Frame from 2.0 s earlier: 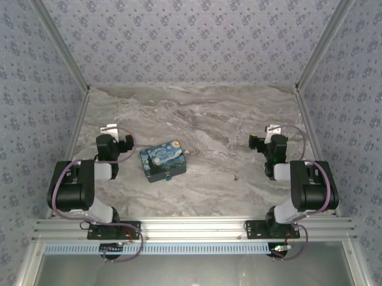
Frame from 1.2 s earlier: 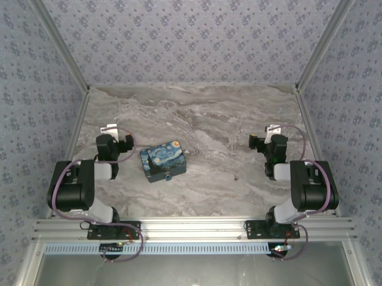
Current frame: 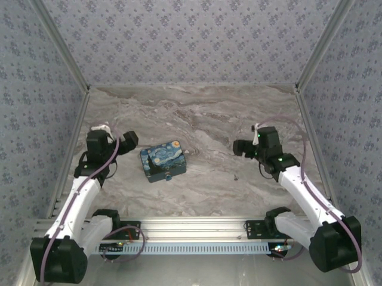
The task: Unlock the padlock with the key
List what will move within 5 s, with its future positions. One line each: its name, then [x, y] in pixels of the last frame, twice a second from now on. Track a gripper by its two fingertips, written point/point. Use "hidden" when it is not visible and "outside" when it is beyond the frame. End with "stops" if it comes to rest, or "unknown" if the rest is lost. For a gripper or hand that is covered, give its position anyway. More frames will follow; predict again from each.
robot's left gripper: [114, 143]/[133, 135] [133, 153]/[149, 145] [139, 154]/[157, 147] [138, 153]/[156, 146] [138, 153]/[156, 146] [138, 153]/[156, 146] [138, 151]/[156, 145] [154, 143]/[168, 136] [175, 142]/[178, 127] [188, 147]/[187, 133] [188, 144]/[187, 133]
robot's right gripper: [237, 144]/[257, 145] [235, 169]/[246, 170] [234, 176]/[243, 176] [234, 177]/[242, 177] [234, 178]/[241, 178] [236, 179]/[239, 179] [234, 177]/[235, 177] [227, 161]/[227, 161] [212, 139]/[213, 139] [189, 135]/[190, 135] [185, 137]/[185, 137]

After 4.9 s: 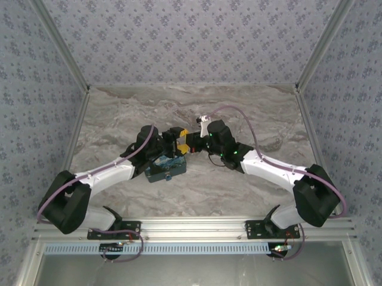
small metal key: hidden hidden hidden [188, 132] [190, 123] [193, 115] [192, 115] [194, 119] [200, 127] [204, 133] [206, 138]
robot's left gripper: [189, 144]/[187, 133] [188, 144]/[187, 135] [188, 141]/[187, 138] [189, 135]/[189, 134] [183, 111]/[183, 111] [191, 110]/[191, 110] [191, 109]/[191, 109] [191, 109]/[191, 109] [175, 113]/[182, 113] [129, 145]/[150, 137] [137, 164]/[153, 152]
robot's right gripper: [185, 136]/[186, 136] [186, 139]/[187, 139] [187, 140]/[188, 140] [196, 138]/[198, 138] [208, 126]/[212, 126] [195, 118]/[197, 115] [189, 120]/[191, 119] [190, 118]/[191, 117] [198, 123]/[198, 123] [205, 137]/[205, 137] [206, 139]/[206, 139]

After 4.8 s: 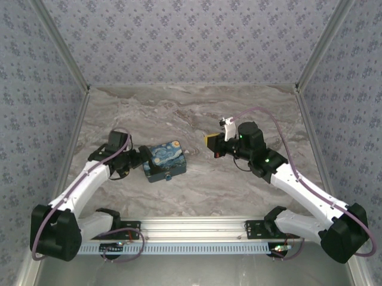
small metal key: [205, 135] [207, 142] [209, 150] [208, 154] [204, 150] [205, 149] [205, 146] [204, 143] stops
blue Starry Night tin box: [163, 161] [173, 159] [183, 156] [189, 153] [190, 152] [193, 151] [195, 150] [195, 149] [195, 149] stops
small blue padlock: [168, 177] [174, 175] [181, 172] [186, 169] [187, 168] [189, 166] [190, 165] [190, 164] [190, 164] hidden hidden
robot's left gripper: [131, 168]/[148, 156] [143, 163]/[159, 153] [168, 149]/[184, 143] [166, 135]/[183, 131] [164, 162]/[181, 155] [171, 160]/[187, 153] [172, 157]/[185, 151] [178, 163]/[191, 159] [183, 162]/[196, 159] [187, 161]/[199, 159] [192, 164]/[202, 161]
robot's right gripper: [205, 139]/[206, 139] [206, 141]/[206, 141] [211, 154]/[211, 154] [207, 157]/[207, 157] [205, 152]/[205, 152] [206, 150]/[206, 150] [204, 148]/[204, 148] stops

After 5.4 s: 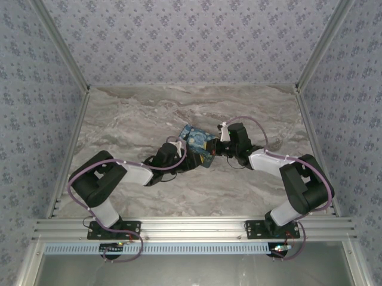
small metal key: [204, 142] [204, 142] [204, 142] [204, 142] [204, 142] [204, 142] [204, 142] [204, 142] [204, 142] [206, 148] [210, 157]
blue Starry Night tin box: [198, 146] [199, 144] [200, 144] [200, 144] [200, 144] [200, 144] [200, 144] [200, 143] [201, 143] [203, 143] [205, 143]
robot's left gripper: [194, 163]/[201, 160] [195, 161]/[201, 157] [191, 163]/[195, 160] [181, 160]/[191, 157] [180, 155]/[193, 160] [181, 155]/[192, 160] [185, 152]/[194, 156] [187, 153]/[195, 156] [191, 154]/[197, 157] stops

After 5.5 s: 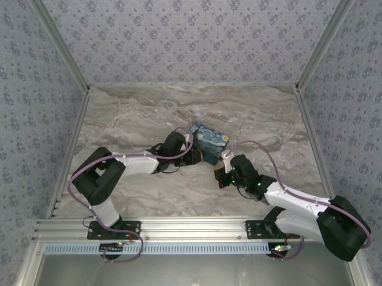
small metal key: [213, 166] [213, 169] [211, 167] [210, 163] [210, 163] [210, 163] [213, 164] [213, 163] [212, 162] [211, 161] [209, 159]
robot's left gripper: [198, 158]/[201, 157] [203, 161]/[205, 160] [205, 161]/[208, 160] [206, 161]/[208, 159] [206, 161]/[208, 159] [206, 161]/[208, 159] [206, 160]/[209, 159] stops
robot's right gripper: [215, 171]/[215, 171] [215, 171]/[215, 171] [213, 170]/[213, 170] [212, 166]/[212, 166] [212, 166]/[212, 166] [212, 166]/[212, 166] [215, 168]/[215, 168] [214, 167]/[214, 167] [213, 165]/[213, 165] [212, 164]/[212, 164] [211, 159]/[211, 159]

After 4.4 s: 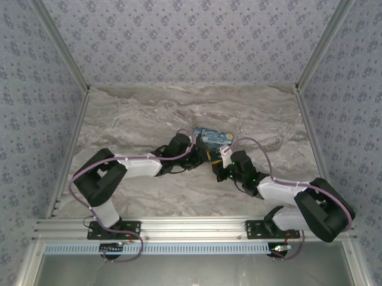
small metal key: [211, 161] [210, 159] [209, 158] [209, 159] [209, 160] [209, 160] [209, 161] [207, 160] [197, 158] [195, 158] [194, 161]
blue Starry Night tin box: [213, 145] [211, 143] [209, 142] [207, 142] [208, 142] [208, 142] [208, 142] [205, 142] [198, 139] [195, 139] [195, 142]
small blue padlock: [209, 158] [208, 156] [208, 156] [207, 155] [207, 156] [207, 156] [207, 157] [206, 156] [195, 153] [192, 154] [190, 156]
robot's left gripper: [207, 160]/[209, 159] [207, 158]/[209, 157] [206, 157]/[208, 155] [204, 156]/[206, 154] [204, 156]/[206, 154] [203, 156]/[205, 154] [203, 156]/[205, 155] [203, 156]/[205, 154] [192, 152]/[194, 150] [188, 153]/[190, 151] [188, 154]/[190, 152]
robot's right gripper: [212, 164]/[213, 164] [211, 160]/[211, 160] [210, 159]/[211, 158] [214, 163]/[220, 160] [214, 163]/[220, 159] [211, 165]/[217, 162] [209, 165]/[215, 162] [208, 163]/[214, 160] [200, 163]/[208, 155] [200, 164]/[207, 154] [200, 169]/[204, 160]

